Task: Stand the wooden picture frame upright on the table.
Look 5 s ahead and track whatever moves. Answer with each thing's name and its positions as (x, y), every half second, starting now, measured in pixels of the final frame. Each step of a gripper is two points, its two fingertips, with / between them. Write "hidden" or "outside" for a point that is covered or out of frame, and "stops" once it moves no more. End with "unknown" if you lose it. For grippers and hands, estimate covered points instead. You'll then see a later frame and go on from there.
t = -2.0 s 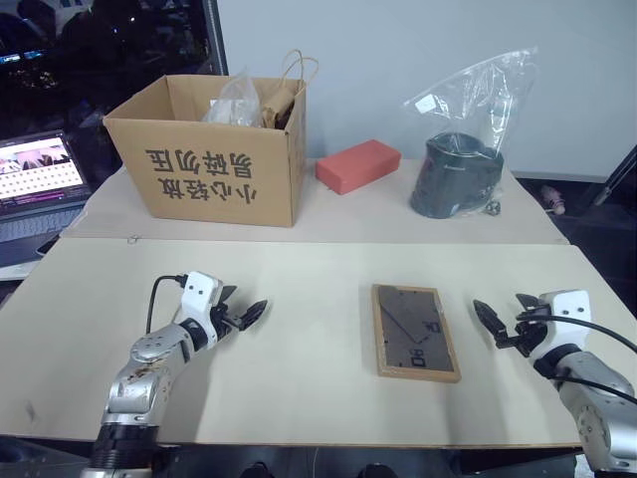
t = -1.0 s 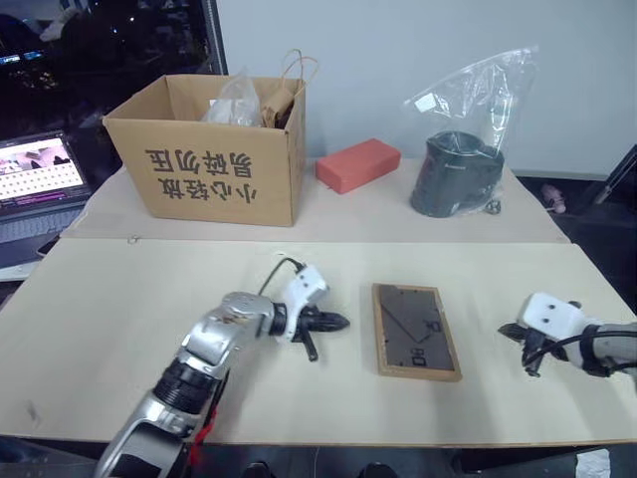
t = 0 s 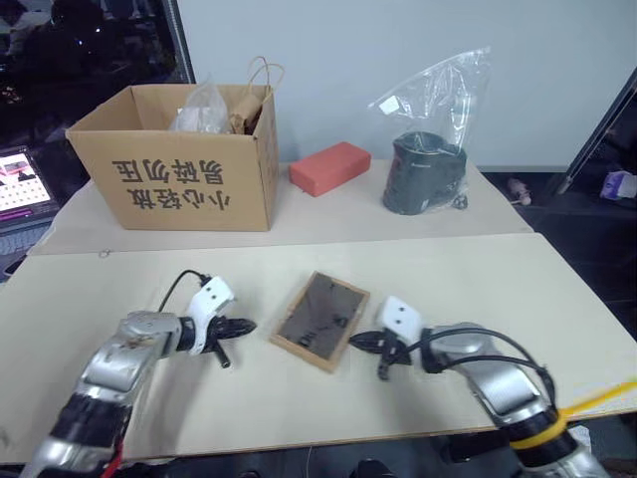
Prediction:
wooden picture frame: (320, 321) (295, 302) (304, 299) (304, 299) (304, 299) (326, 315) (335, 339) (340, 345) stops
left gripper: (257, 325)/(249, 324) (237, 336)/(230, 334) (243, 298)/(235, 297) (295, 327)/(287, 325) (255, 280)/(247, 280) (292, 314)/(285, 313) (291, 331)/(284, 330) (293, 317)/(287, 316) (305, 309)/(299, 309) (254, 298)/(246, 300) (280, 324)/(271, 327)
right gripper: (348, 341)/(355, 339) (323, 317)/(329, 315) (345, 292)/(351, 291) (342, 291)/(348, 290) (342, 292)/(348, 290) (352, 294)/(357, 293) (366, 328)/(372, 327) (377, 343)/(382, 341) (374, 349)/(379, 347) (390, 345)/(397, 342) (395, 346)/(402, 343)

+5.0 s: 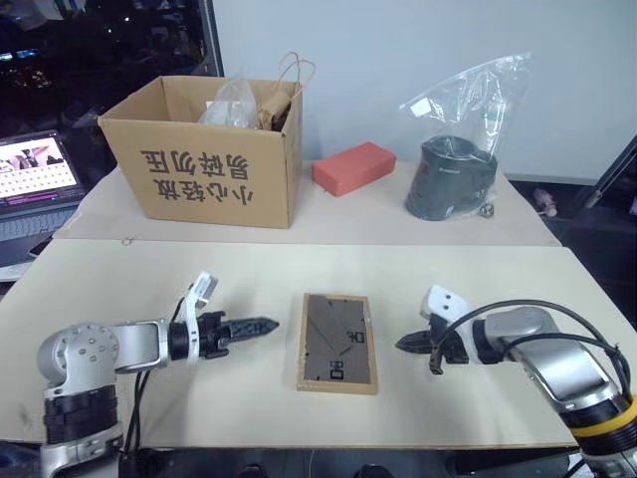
wooden picture frame: (339, 343) (343, 342) (339, 338) (338, 328) (337, 300) (330, 299) (324, 297) (329, 292) (330, 292) (394, 180) (379, 211)
left gripper: (280, 324)/(271, 327) (324, 339)/(316, 342) (345, 344)/(334, 349) (332, 338)/(324, 343) (329, 312)/(321, 317) (321, 310)/(313, 314) (314, 305)/(306, 310) (320, 300)/(313, 305) (316, 295)/(308, 301) (251, 267)/(261, 274) (244, 265)/(257, 273)
right gripper: (395, 346)/(402, 343) (381, 359)/(387, 357) (375, 359)/(381, 357) (370, 334)/(376, 328) (342, 302)/(351, 277) (352, 309)/(364, 272) (382, 299)/(391, 260) (366, 296)/(369, 254) (366, 289)/(364, 262) (390, 214)/(380, 212) (379, 243)/(369, 241)

